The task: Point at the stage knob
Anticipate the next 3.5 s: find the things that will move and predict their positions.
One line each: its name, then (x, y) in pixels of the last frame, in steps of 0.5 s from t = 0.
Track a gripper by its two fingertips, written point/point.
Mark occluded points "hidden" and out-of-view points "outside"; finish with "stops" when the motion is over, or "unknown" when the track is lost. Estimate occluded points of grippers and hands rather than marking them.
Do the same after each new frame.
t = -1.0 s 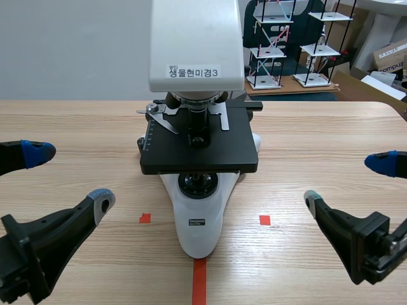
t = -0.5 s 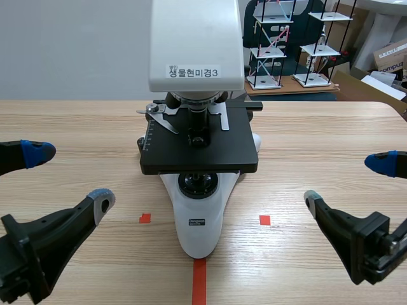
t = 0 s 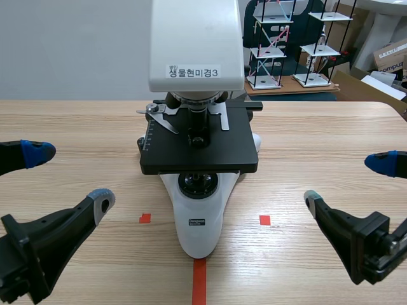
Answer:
right gripper: (366, 162)/(308, 194) (351, 173)/(327, 186) (326, 178)/(316, 181) (290, 156)/(286, 155) (271, 140)/(267, 138) stops

